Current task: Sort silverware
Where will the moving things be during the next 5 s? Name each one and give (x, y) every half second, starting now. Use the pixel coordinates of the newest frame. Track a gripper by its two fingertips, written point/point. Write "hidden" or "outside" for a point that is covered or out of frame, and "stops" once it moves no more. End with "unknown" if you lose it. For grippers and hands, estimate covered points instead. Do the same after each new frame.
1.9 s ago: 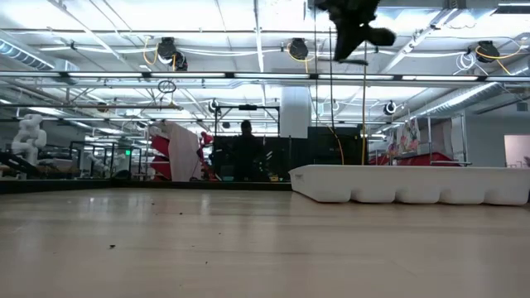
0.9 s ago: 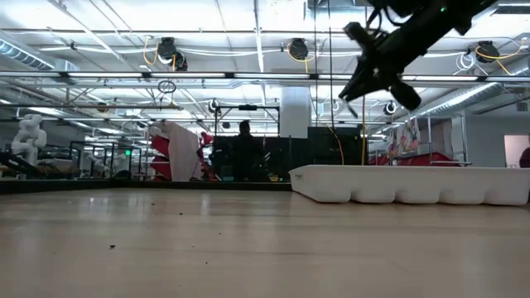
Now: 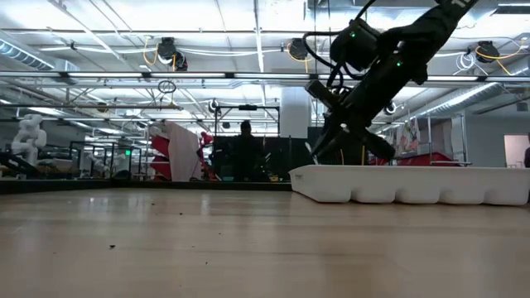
robot's left gripper: outside outside outside outside outside outside outside outside outside (115, 12)/outside (114, 69)/(112, 50)
robot's right gripper: (312, 155)/(312, 155) (314, 180)/(314, 180) (317, 182)/(318, 182) (309, 175)/(321, 183) outside/(304, 16) outside outside outside outside outside outside

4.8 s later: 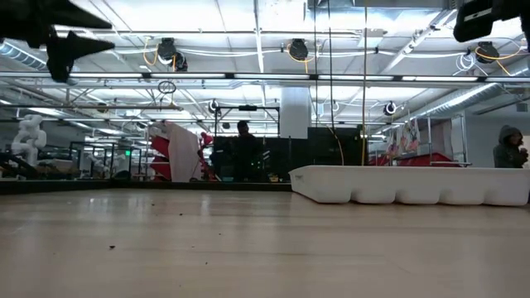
robot's left gripper: (114, 41)/(111, 22) (100, 37)/(84, 11) outside outside (54, 23)/outside outside outside (61, 33)/(17, 13) (101, 49)/(72, 35) (112, 56)/(89, 43) (112, 56)/(89, 43)
robot's right gripper: outside outside outside/(499, 23) (479, 36)/(454, 47) (433, 62)/(420, 70) (441, 52)/(425, 61) (480, 48)/(455, 57) (479, 44)/(454, 53) (456, 42)/(437, 48) (495, 39)/(466, 49) (495, 39)/(466, 49)

